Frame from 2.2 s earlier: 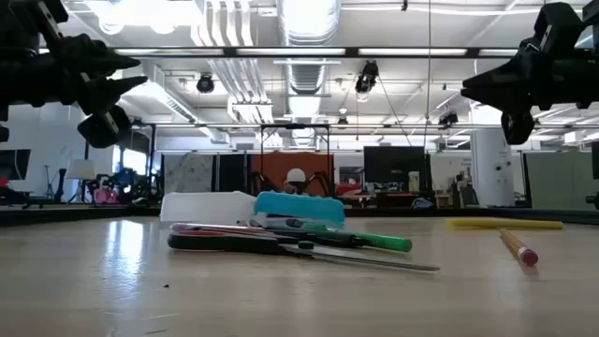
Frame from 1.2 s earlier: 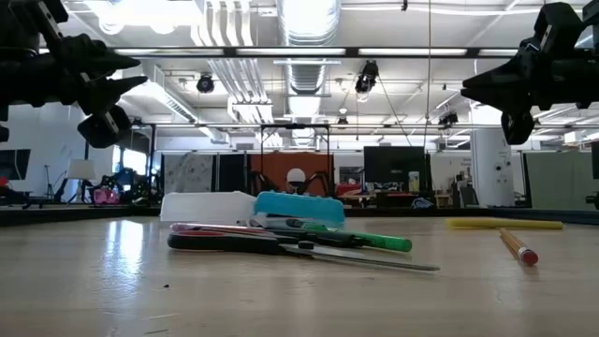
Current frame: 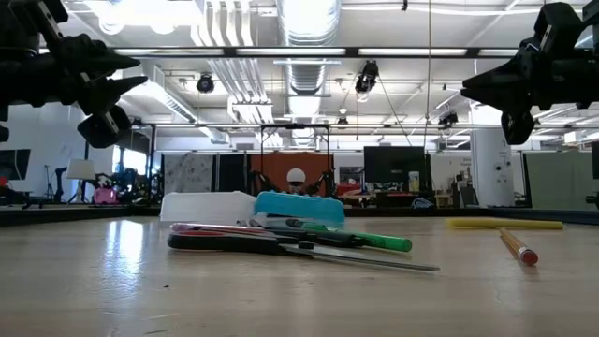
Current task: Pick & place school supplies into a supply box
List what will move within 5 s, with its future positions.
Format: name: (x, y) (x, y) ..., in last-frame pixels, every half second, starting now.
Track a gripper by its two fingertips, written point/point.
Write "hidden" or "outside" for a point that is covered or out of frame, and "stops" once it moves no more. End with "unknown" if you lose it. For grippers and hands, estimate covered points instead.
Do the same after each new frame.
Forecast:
robot's left gripper: (143, 92)/(139, 81) (143, 93)/(139, 81) (143, 92)/(139, 81) (143, 93)/(139, 81) (149, 96)/(145, 85) (161, 73)/(160, 63) (156, 43)/(153, 33) (154, 28)/(150, 18) (208, 46)/(210, 37) (207, 121)/(213, 116) (174, 167)/(180, 163)
robot's right gripper: (462, 87)/(460, 93) (462, 87)/(460, 93) (462, 87)/(460, 93) (461, 87)/(460, 93) (462, 87)/(460, 93) (461, 88)/(460, 93) (460, 84)/(460, 90) (458, 61)/(457, 68) (421, 112)/(423, 117) (385, 156)/(388, 159) (326, 147)/(334, 155)

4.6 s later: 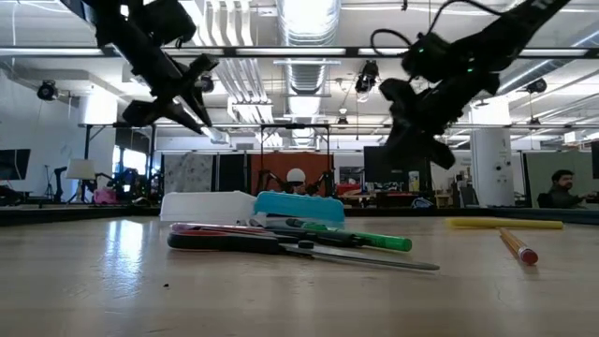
white supply box with blue lid: (252, 209) (252, 209) (252, 209) (257, 209) (261, 209) (266, 208) (269, 207) (263, 205) (261, 204) (266, 209) (267, 209)
robot's left gripper: (202, 132)/(208, 127) (170, 170)/(176, 165) (169, 175)/(175, 170) (163, 201)/(170, 197) (183, 173)/(189, 169) (187, 193)/(193, 190) (191, 200)/(196, 197) (181, 208)/(187, 205) (169, 220)/(174, 217) (165, 225)/(171, 222) (166, 227)/(172, 223)
robot's right gripper: (376, 162)/(379, 165) (320, 149)/(330, 159) (293, 176)/(306, 185) (283, 188)/(295, 194) (301, 182)/(313, 187) (333, 189)/(347, 193) (347, 211)/(361, 220) (330, 200)/(342, 211) (332, 199)/(344, 210) (334, 194)/(346, 204) (342, 205)/(354, 216)

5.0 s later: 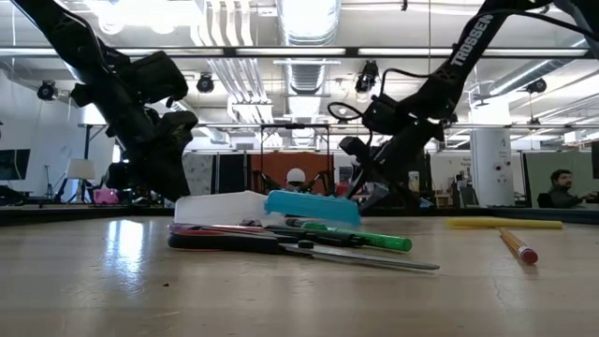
white supply box with blue lid: (267, 209) (266, 202) (265, 199) (257, 209) (246, 209) (244, 209) (261, 207) (275, 207) (283, 207) (286, 208) (284, 199)
robot's left gripper: (166, 227)/(172, 223) (165, 229)/(171, 226) (169, 226)/(175, 222) (163, 205)/(168, 201) (173, 156)/(178, 150) (150, 208)/(156, 203) (161, 223)/(168, 219) (164, 217)/(171, 215) (178, 197)/(184, 192) (194, 224)/(201, 220) (193, 222)/(200, 219)
robot's right gripper: (342, 205)/(354, 216) (333, 194)/(343, 208) (326, 134)/(332, 150) (341, 149)/(350, 162) (316, 158)/(324, 170) (288, 187)/(297, 197) (291, 189)/(300, 201) (295, 166)/(303, 177) (318, 202)/(330, 209) (320, 213)/(332, 221) (313, 204)/(324, 215)

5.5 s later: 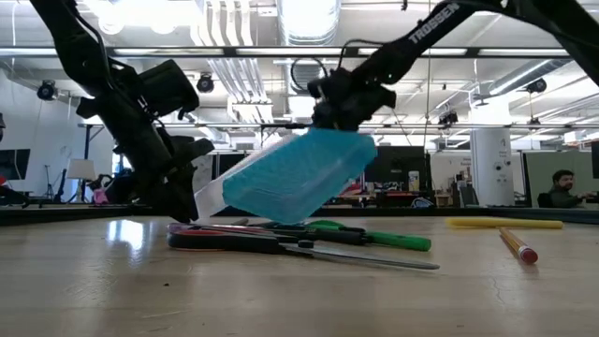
white supply box with blue lid: (283, 178) (247, 150) (243, 151) (288, 194) (299, 206) (253, 206) (219, 207) (219, 208) (198, 208) (187, 208) (188, 208)
black marker: (317, 234) (313, 235) (316, 235) (330, 237) (334, 237) stops
gray marker: (225, 230) (223, 230) (227, 230) (236, 230) (239, 230) (240, 231) (241, 231) stops
robot's left gripper: (192, 223)/(198, 220) (200, 216)/(206, 213) (176, 202)/(182, 199) (146, 172)/(152, 169) (165, 166)/(171, 161) (153, 195)/(160, 191) (181, 174)/(186, 169) (194, 191)/(195, 188) (172, 210)/(175, 210) (129, 200)/(134, 198) (135, 172)/(141, 172)
robot's right gripper: (296, 136)/(303, 151) (255, 73)/(258, 93) (224, 53)/(224, 74) (273, 124)/(282, 137) (344, 199)/(352, 201) (285, 182)/(288, 184) (281, 155)/(283, 157) (297, 168)/(299, 169) (305, 172)/(307, 173) (306, 174)/(308, 175) (347, 167)/(348, 169)

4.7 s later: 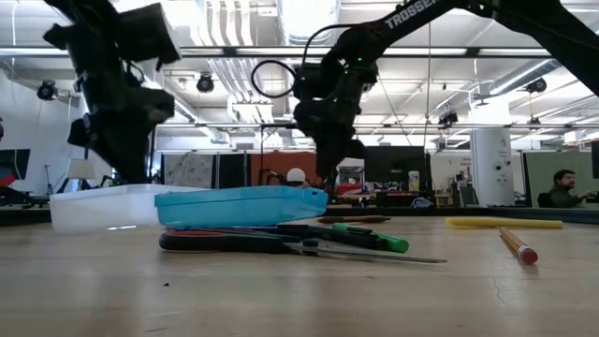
white supply box with blue lid: (188, 208) (188, 208) (177, 208) (185, 203) (211, 206) (223, 210) (223, 210) (206, 210) stops
black marker: (337, 237) (337, 237) (338, 237) (342, 237) (347, 236) stops
gray marker: (245, 231) (245, 231) (245, 231) (254, 231) (264, 230) stops
robot's left gripper: (138, 181)/(143, 179) (129, 186)/(135, 186) (113, 205)/(118, 205) (103, 206)/(109, 205) (109, 194)/(115, 192) (156, 157)/(161, 153) (160, 199)/(164, 198) (111, 201)/(117, 200) (118, 186)/(125, 183) (154, 176)/(161, 173) (132, 214)/(137, 214)
robot's right gripper: (321, 177)/(323, 178) (358, 173)/(359, 176) (323, 196)/(325, 198) (285, 184)/(287, 186) (276, 168)/(279, 170) (309, 163)/(311, 164) (327, 176)/(330, 178) (341, 188)/(343, 190) (326, 180)/(328, 182) (333, 198)/(335, 200) (321, 192)/(324, 195)

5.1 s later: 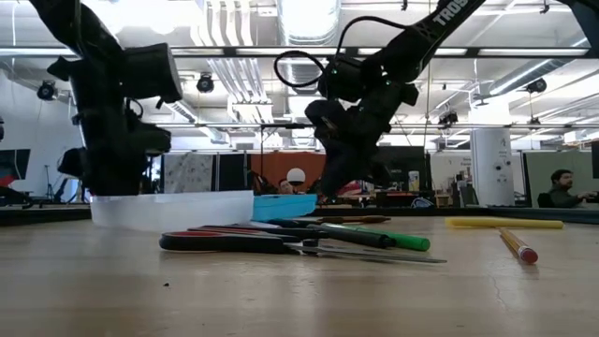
white supply box with blue lid: (201, 210) (178, 211) (183, 211) (164, 212) (165, 211) (167, 210) (168, 210) (163, 210) stops
black and red scissors: (281, 246) (281, 246) (281, 246) (281, 246) (274, 248) (268, 249) (263, 250) stops
gray marker: (266, 230) (294, 233) (304, 233) (301, 233) (304, 233) stops
robot's left gripper: (127, 218)/(132, 217) (115, 217)/(123, 213) (144, 230)/(153, 224) (112, 235)/(123, 230) (71, 263)/(85, 258) (87, 258)/(101, 253) (112, 244)/(123, 241) (92, 260)/(105, 255) (113, 239)/(125, 232) (125, 230)/(137, 223) (130, 223)/(142, 216)
robot's right gripper: (320, 192)/(322, 195) (310, 189)/(312, 191) (323, 204)/(326, 206) (328, 205)/(330, 206) (329, 206)/(332, 207) (335, 207)/(337, 209) (335, 207)/(337, 209) (327, 202)/(329, 204) (300, 174)/(305, 179) (295, 191)/(300, 193) (287, 206)/(291, 204)

